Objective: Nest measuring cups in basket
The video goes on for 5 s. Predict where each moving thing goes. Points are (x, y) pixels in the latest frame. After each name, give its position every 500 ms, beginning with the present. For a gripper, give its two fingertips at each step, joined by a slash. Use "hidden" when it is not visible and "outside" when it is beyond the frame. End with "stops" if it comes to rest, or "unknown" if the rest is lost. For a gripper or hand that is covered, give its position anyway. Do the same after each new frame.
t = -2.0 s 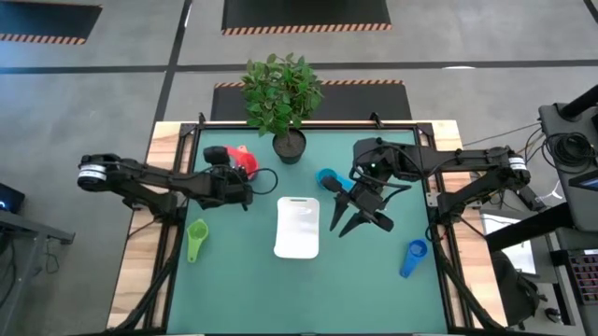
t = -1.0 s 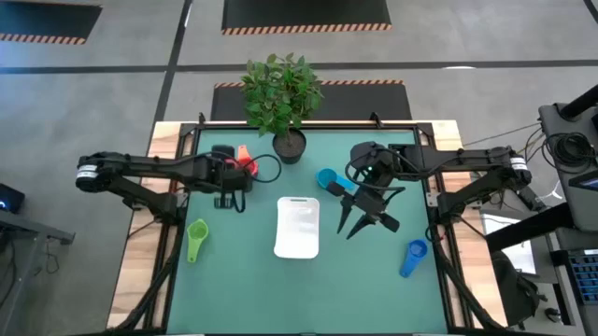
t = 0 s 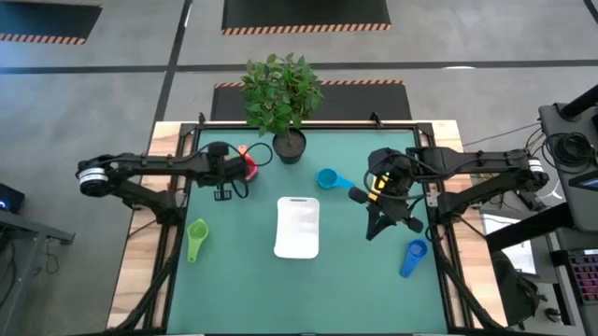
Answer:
robot's left gripper: (227, 171)/(227, 171) (230, 157)/(230, 157) (227, 172)/(227, 172) (227, 162)/(227, 162) (233, 153)/(233, 153) (229, 159)/(229, 159) (228, 157)/(228, 157) (230, 156)/(230, 156) (238, 148)/(238, 148) (248, 152)/(248, 152) (247, 167)/(247, 167)
robot's right gripper: (368, 240)/(368, 240) (368, 240)/(368, 240) (367, 241)/(367, 241) (367, 241)/(367, 241) (366, 240)/(366, 240) (359, 234)/(359, 234) (353, 214)/(353, 214) (354, 214)/(354, 214) (354, 214)/(354, 214) (353, 213)/(353, 213) (343, 207)/(343, 207)

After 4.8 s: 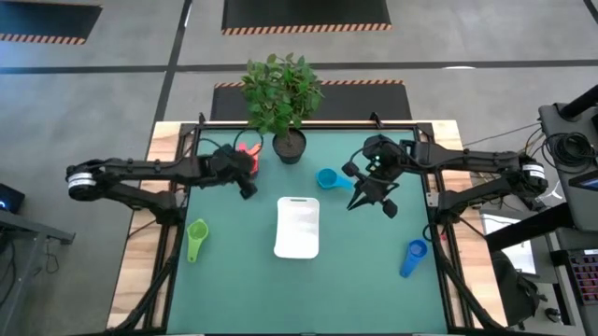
pink measuring cup: (246, 161) (246, 161) (245, 166) (244, 169) (243, 172) (243, 175) stops
orange measuring cup: (248, 162) (248, 162) (248, 171) (246, 174) (245, 176) (245, 180) (246, 183) stops
purple measuring cup: (248, 167) (248, 167) (248, 174) (246, 176) (245, 179) (245, 182) (246, 186) stops
robot's left gripper: (252, 169)/(252, 169) (248, 168)/(248, 168) (238, 173)/(238, 173) (240, 168)/(240, 168) (246, 155)/(246, 155) (249, 161)/(249, 161) (253, 164)/(253, 164) (258, 175)/(258, 175) (250, 203)/(250, 203) (251, 209)/(251, 209) (251, 203)/(251, 203)
robot's right gripper: (347, 210)/(347, 210) (341, 205)/(341, 205) (341, 205)/(341, 205) (342, 206)/(342, 206) (342, 206)/(342, 206) (343, 206)/(343, 206) (342, 206)/(342, 206) (310, 187)/(310, 187) (284, 176)/(284, 176) (268, 166)/(268, 166) (258, 165)/(258, 165)

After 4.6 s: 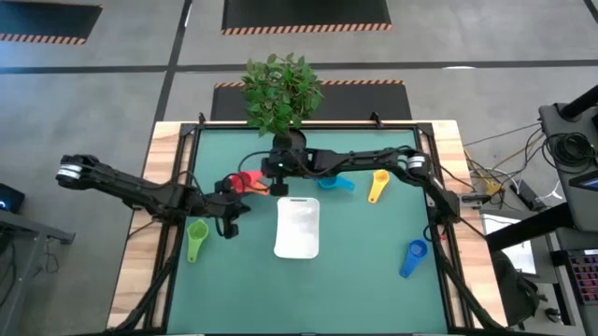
potted green plant: (283, 105) (283, 105) (283, 105) (283, 105) (283, 105) (283, 105) (278, 106) (272, 109) stops
robot's left gripper: (250, 209)/(250, 209) (251, 204)/(251, 204) (258, 204)/(258, 204) (262, 199)/(262, 199) (263, 196)/(263, 196) (262, 198)/(262, 198) (262, 199)/(262, 199) (260, 195)/(260, 195) (262, 196)/(262, 196) (262, 199)/(262, 199) (262, 204)/(262, 204)
robot's right gripper: (266, 164)/(266, 164) (258, 164)/(258, 164) (256, 162)/(256, 162) (256, 166)/(256, 166) (257, 175)/(257, 175) (258, 173)/(258, 173) (255, 174)/(255, 174) (258, 182)/(258, 182) (260, 177)/(260, 177) (263, 178)/(263, 178) (273, 188)/(273, 188)

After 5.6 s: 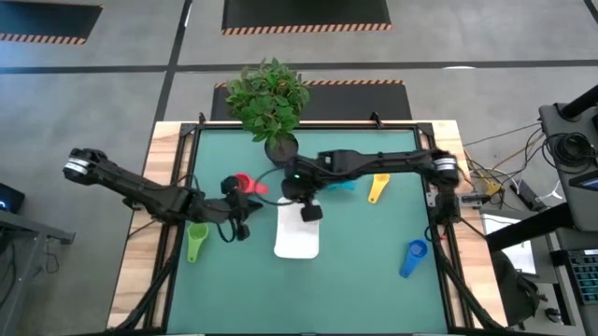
light blue measuring cup: (333, 180) hidden (333, 180) (333, 180) (333, 180) (333, 180) (332, 180) (331, 176) (320, 173) (294, 175) (267, 183)
robot's left gripper: (262, 206)/(262, 206) (247, 206)/(247, 206) (243, 206)/(243, 206) (243, 207)/(243, 207) (243, 198)/(243, 198) (243, 197)/(243, 197) (243, 197)/(243, 197) (243, 194)/(243, 194) (239, 185)/(239, 185) (232, 178)/(232, 178) (233, 178)/(233, 178)
robot's right gripper: (290, 199)/(290, 199) (321, 201)/(321, 201) (342, 198)/(342, 198) (343, 185)/(344, 182) (338, 189)/(343, 175) (337, 190)/(342, 177) (338, 187)/(340, 180) (341, 182)/(344, 175) (331, 177)/(334, 170) (302, 181)/(304, 173) (276, 188)/(277, 180)

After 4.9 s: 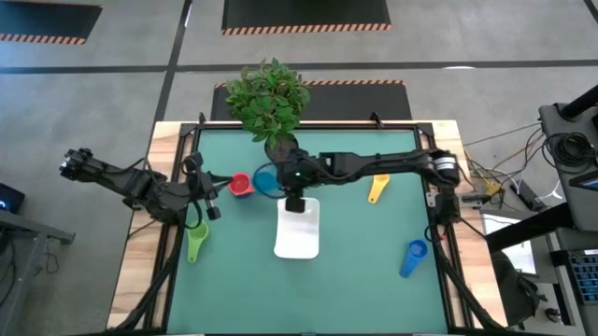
light blue measuring cup: (271, 182) (249, 186) (246, 180) (244, 177) (243, 178) (246, 182) stops
robot's right gripper: (280, 187)/(281, 179) (260, 188)/(261, 181) (256, 182)/(257, 175) (254, 181)/(256, 174) (252, 182)/(254, 175) (253, 186)/(255, 176) (253, 186)/(255, 174) (256, 174)/(257, 171) (258, 174)/(258, 174) (258, 179)/(258, 179) (257, 180)/(257, 180)

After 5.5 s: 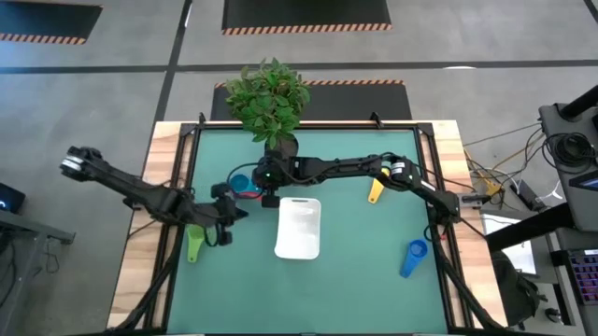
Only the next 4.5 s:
robot's left gripper: (248, 215)/(248, 215) (256, 211)/(256, 211) (255, 203)/(255, 203) (255, 202)/(255, 202) (259, 209)/(259, 209) (239, 216)/(239, 216) (218, 234)/(218, 234) (211, 238)/(214, 240) (204, 233)/(213, 238) (200, 231)/(206, 234)
robot's right gripper: (259, 179)/(259, 179) (260, 181)/(260, 181) (259, 185)/(259, 185) (259, 187)/(259, 187) (260, 185)/(260, 185) (276, 194)/(276, 194) (300, 202)/(300, 202) (321, 200)/(321, 200) (336, 195)/(336, 195) (335, 196)/(335, 196)

